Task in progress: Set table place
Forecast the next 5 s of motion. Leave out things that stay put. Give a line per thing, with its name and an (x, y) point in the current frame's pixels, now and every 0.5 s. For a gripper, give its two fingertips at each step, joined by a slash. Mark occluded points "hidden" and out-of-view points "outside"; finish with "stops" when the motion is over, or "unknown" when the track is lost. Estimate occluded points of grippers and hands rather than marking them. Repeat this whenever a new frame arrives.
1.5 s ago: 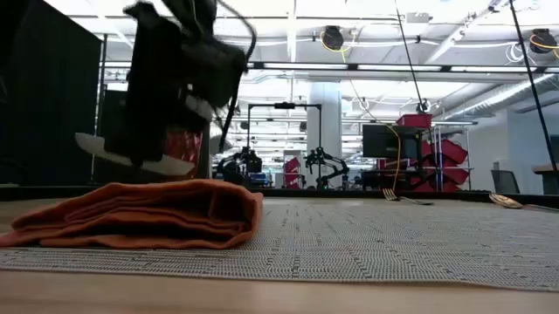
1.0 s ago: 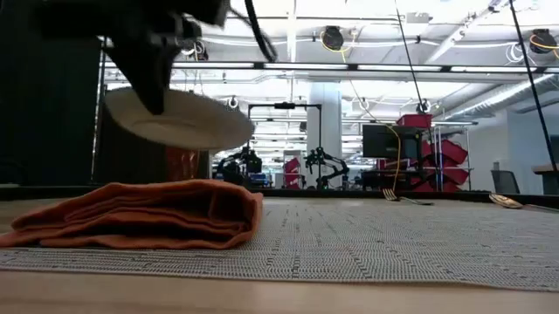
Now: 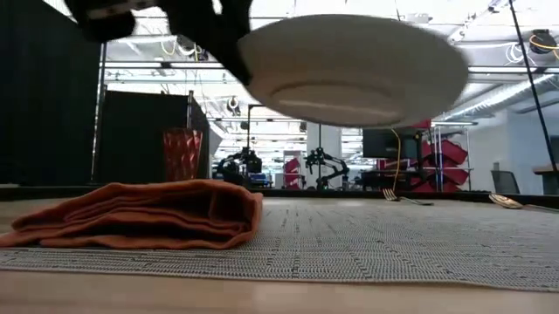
white plate: (352, 71) (386, 110) (420, 149) (428, 186) (422, 207) (421, 212) stops
left gripper: (247, 85)/(252, 75) (273, 120)/(276, 108) (298, 155)/(301, 142) (294, 186)/(308, 171) (272, 201)/(303, 187) outside outside outside outside outside outside
right gripper: outside outside outside outside outside outside outside (394, 144)/(409, 145) (391, 193)/(410, 194) (393, 200)/(405, 201) (390, 197)/(395, 197)

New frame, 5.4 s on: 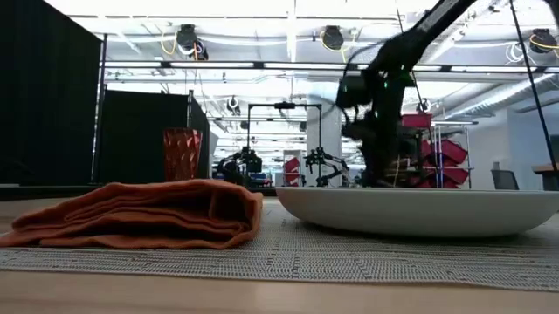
gold fork with green handle: (383, 182) (331, 90) (294, 12) (279, 7) (267, 10) (273, 10) (279, 12) (281, 15) (293, 6) (294, 1) hidden
right gripper: (370, 181)/(376, 181) (314, 72)/(318, 74) outside outside outside outside outside outside outside outside outside

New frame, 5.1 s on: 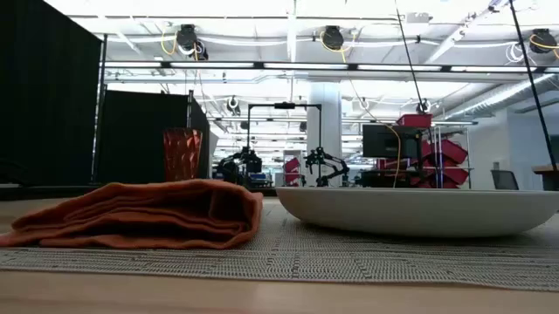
gold fork with green handle: hidden hidden (282, 1) (275, 2) (264, 3) (246, 12) (217, 31) (217, 57) (203, 65) (188, 82) (184, 114)
left gripper: outside outside outside outside outside outside outside (254, 24)/(250, 31) (235, 27)/(231, 34) (224, 47)/(220, 54) (226, 78)/(222, 85)

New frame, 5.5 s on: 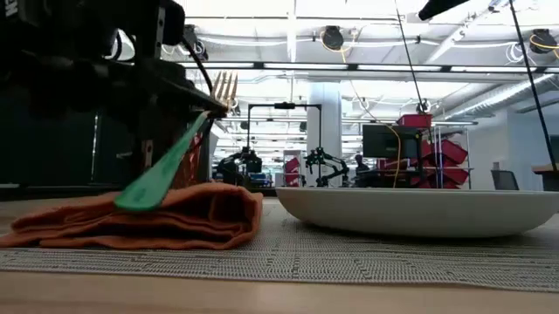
white plate: (421, 212) (421, 212) (407, 210) stops
gold fork with green handle: (181, 147) (177, 170) (165, 179) (166, 177) (166, 181) (156, 194) (157, 194) (164, 195) (170, 196) (166, 201) (161, 206)
left gripper: (228, 108)/(224, 115) (226, 127)/(222, 133) (209, 147)/(204, 154) (211, 147)/(204, 158) (211, 154)/(203, 163) (213, 152)/(202, 179) (220, 140)/(204, 181) (220, 151)/(199, 183) (219, 162)/(194, 186) (192, 143)/(175, 157) (166, 124)/(155, 129)
right gripper: (418, 15)/(422, 20) (418, 15)/(422, 20) (419, 15)/(423, 19) (419, 15)/(423, 19) (424, 9)/(427, 13) (424, 9)/(427, 13) (426, 3)/(431, 8) (427, 2)/(431, 6) (427, 1)/(431, 4) (402, 14)/(406, 17) (376, 26)/(380, 30)

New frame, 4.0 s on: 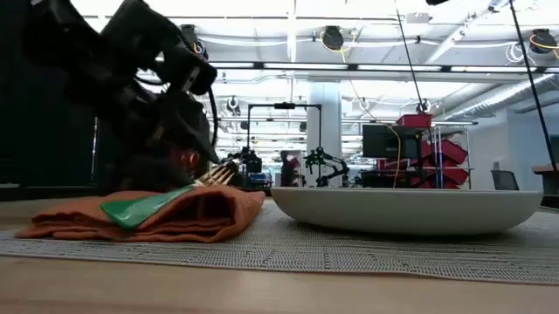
gold fork with green handle: (170, 196) (166, 201) (161, 206) (157, 209) stops
orange textured tumbler: (183, 161) (183, 161) (183, 161) (183, 161) (183, 161) (183, 161) (183, 161) (183, 161) (186, 160) (191, 157) (205, 143)
left gripper: (219, 162)/(194, 186) (192, 143)/(175, 157) (166, 124)/(155, 129) (146, 101)/(141, 99) (149, 110)/(156, 105) (159, 100)/(169, 97) (169, 116)/(180, 113) (174, 133)/(184, 131) (177, 136)/(184, 133) (178, 135)/(184, 132) (188, 124)/(192, 121)
right gripper: (427, 1)/(431, 4) (402, 14)/(406, 17) (376, 26)/(380, 30) (351, 49)/(355, 52) (331, 99)/(336, 102) (344, 145)/(351, 148) (355, 179)/(363, 183) (356, 191)/(364, 195) (354, 188)/(362, 193) (353, 183)/(360, 188) (353, 178)/(361, 185)

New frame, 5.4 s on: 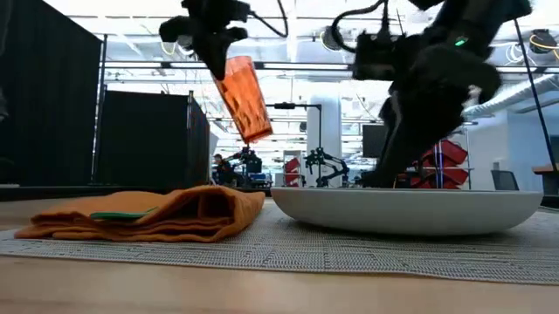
orange textured tumbler: (244, 99) (286, 107) (303, 115) (297, 138) (293, 150) (292, 156) (292, 156) (292, 156) (299, 158) (303, 159) (305, 160)
left gripper: (219, 80)/(224, 78) (259, 88)/(264, 85) (276, 93)/(281, 91) (274, 114)/(279, 112) (273, 122)/(279, 119) (273, 122)/(281, 119) (270, 101)/(280, 99) (242, 78)/(248, 81) (200, 146)/(205, 140) (204, 144)/(209, 140) (197, 163)/(202, 159)
right gripper: (359, 180)/(367, 187) (433, 149)/(442, 154) (448, 139)/(456, 145) (426, 133)/(434, 139) (417, 129)/(424, 135) (413, 126)/(420, 133) (410, 127)/(417, 133) (404, 91)/(411, 102) (468, 122)/(475, 126) (473, 128)/(481, 131) (471, 129)/(480, 131)

